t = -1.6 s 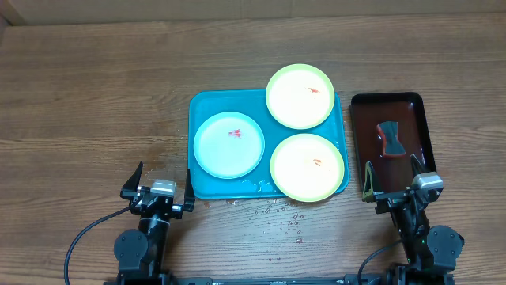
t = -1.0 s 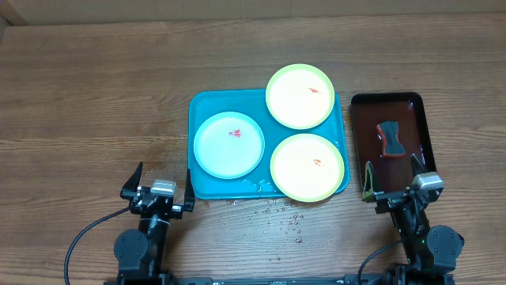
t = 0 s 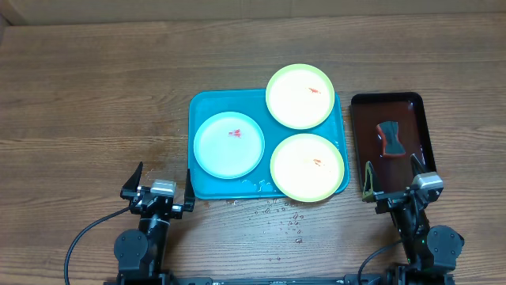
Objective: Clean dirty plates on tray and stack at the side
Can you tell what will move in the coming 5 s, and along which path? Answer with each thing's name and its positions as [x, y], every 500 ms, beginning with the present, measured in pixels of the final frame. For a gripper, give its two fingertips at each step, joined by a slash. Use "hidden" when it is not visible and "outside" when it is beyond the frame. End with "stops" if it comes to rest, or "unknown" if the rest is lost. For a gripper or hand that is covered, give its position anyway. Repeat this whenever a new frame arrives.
robot's left gripper: [143, 164]/[187, 170] [143, 164]/[187, 170] [143, 164]/[187, 170] [149, 162]/[193, 171] [154, 148]/[197, 164] [164, 125]/[201, 135] [184, 141]/[214, 137] [192, 161]/[209, 155] [195, 166]/[205, 161] [203, 159]/[203, 159] [199, 151]/[199, 151]
robot's right gripper: [368, 162]/[410, 156] [368, 162]/[410, 156] [368, 162]/[410, 156] [365, 164]/[406, 157] [375, 152]/[418, 146] [375, 133]/[416, 134] [362, 138]/[396, 146] [372, 134]/[399, 143] [377, 132]/[403, 143] [379, 128]/[403, 138] [386, 125]/[412, 132]

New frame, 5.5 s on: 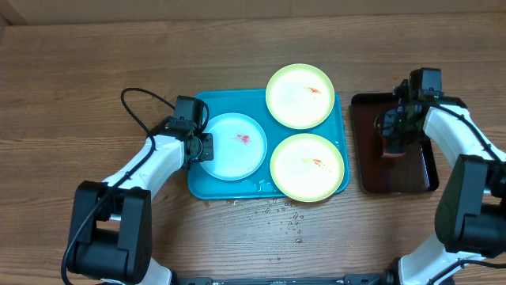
red and dark green sponge: [391, 139] [389, 141] [374, 131] [308, 105] [251, 134] [247, 141] [240, 149] [246, 139] [234, 157] [242, 136] [230, 132]
robot's right gripper: [387, 130]/[396, 132] [386, 141]/[392, 142] [384, 126]/[385, 126] [289, 99]/[290, 99] [251, 135]/[251, 135] [241, 134]/[241, 134] [241, 152]/[242, 152] [240, 133]/[240, 133] [236, 163]/[236, 163] [241, 122]/[241, 122] [221, 142]/[221, 142]

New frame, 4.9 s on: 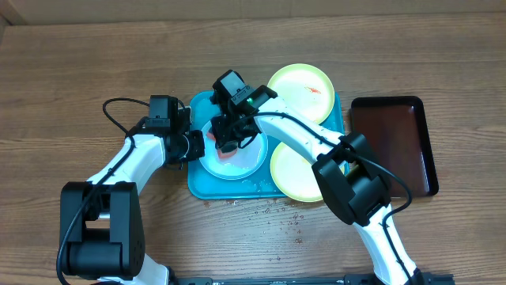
light blue plate: [233, 146] [228, 143] [219, 129] [214, 117] [215, 115] [209, 134] [140, 130] [121, 145] stops
red and dark green sponge: [222, 142] [262, 91] [339, 61] [341, 64] [343, 66] stops
robot's left gripper: [199, 150]/[199, 150] [191, 140]/[191, 140] [185, 124]/[185, 124] [196, 115]/[196, 115] [197, 115]/[197, 115] [183, 129]/[184, 129] [91, 150]/[91, 150] [101, 175]/[101, 174] [96, 177]/[110, 158] [168, 99]/[201, 92] [254, 87]/[288, 88]
robot's right gripper: [221, 140]/[221, 140] [267, 81]/[267, 81] [339, 60]/[339, 60] [343, 62]/[343, 62] [343, 64]/[343, 64] stops

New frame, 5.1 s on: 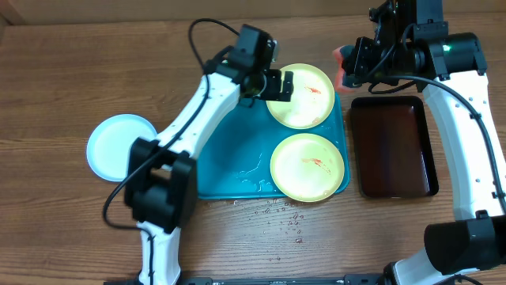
yellow plate: [300, 97] [300, 97] [298, 97] [295, 99] [291, 100] [272, 109] [247, 120] [231, 128] [234, 129] stops
red and dark green sponge: [344, 68] [345, 70] [346, 72] [346, 73] [347, 74] [325, 85] [295, 100] [269, 115] [252, 131] [249, 119] [247, 132]
robot's left gripper: [258, 88]/[292, 89] [274, 108]/[285, 107] [269, 114]/[278, 113] [271, 114]/[275, 113] [265, 102]/[265, 102] [203, 127]/[203, 127] [195, 141]/[224, 139] [203, 136]/[203, 136] stops
robot's right gripper: [345, 66]/[345, 66] [345, 68]/[345, 68] [345, 70]/[345, 70] [345, 70]/[345, 70] [346, 72]/[346, 72] [329, 76]/[329, 76] [280, 99]/[280, 99] [268, 107]/[268, 107] [249, 130]/[249, 130] [247, 114]/[247, 114] [237, 138]/[237, 138]

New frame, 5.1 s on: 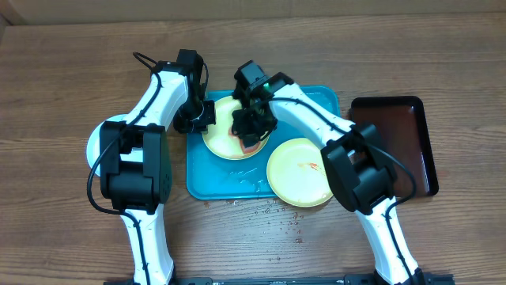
yellow plate: [236, 127] [237, 124] [233, 120] [224, 115] [216, 110] [205, 108] [202, 94] [157, 103] [120, 116] [118, 138] [123, 146]
red and dark green sponge: [246, 136] [240, 131] [255, 112] [285, 85] [315, 57] [340, 56] [342, 56] stops
robot's left gripper: [205, 132]/[206, 132] [208, 131]/[208, 131] [208, 130]/[208, 130] [201, 121]/[201, 120] [180, 108]/[180, 108] [179, 110]/[179, 110] [179, 101]/[180, 101] [137, 107]/[137, 107] [84, 144]/[84, 144] [100, 163]/[100, 163] [95, 174]/[104, 162]
robot's right gripper: [243, 136]/[243, 136] [247, 112]/[247, 112] [239, 139]/[239, 139] [273, 90]/[273, 90] [316, 54]/[316, 54] [344, 54]/[344, 54] stops

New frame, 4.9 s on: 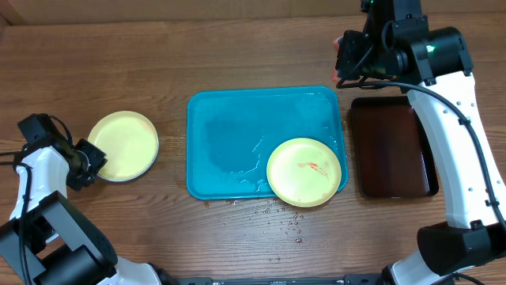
yellow plate: [304, 173] [304, 173] [302, 173] [299, 174] [289, 164] [274, 146] [260, 127] [257, 123] [257, 123] [256, 124] [252, 128]
red and dark green sponge: [342, 59] [342, 60] [342, 61] [342, 63] [343, 65] [343, 66] stops
robot's left gripper: [96, 173]/[103, 163] [121, 137]/[133, 128] [249, 145]/[267, 149] [265, 162]/[269, 163] [248, 137]/[248, 137] [230, 114]/[237, 116] [236, 144]/[241, 144] [246, 131]/[249, 131] [236, 122]/[236, 122] [229, 144]/[231, 143] [230, 147]/[234, 146]

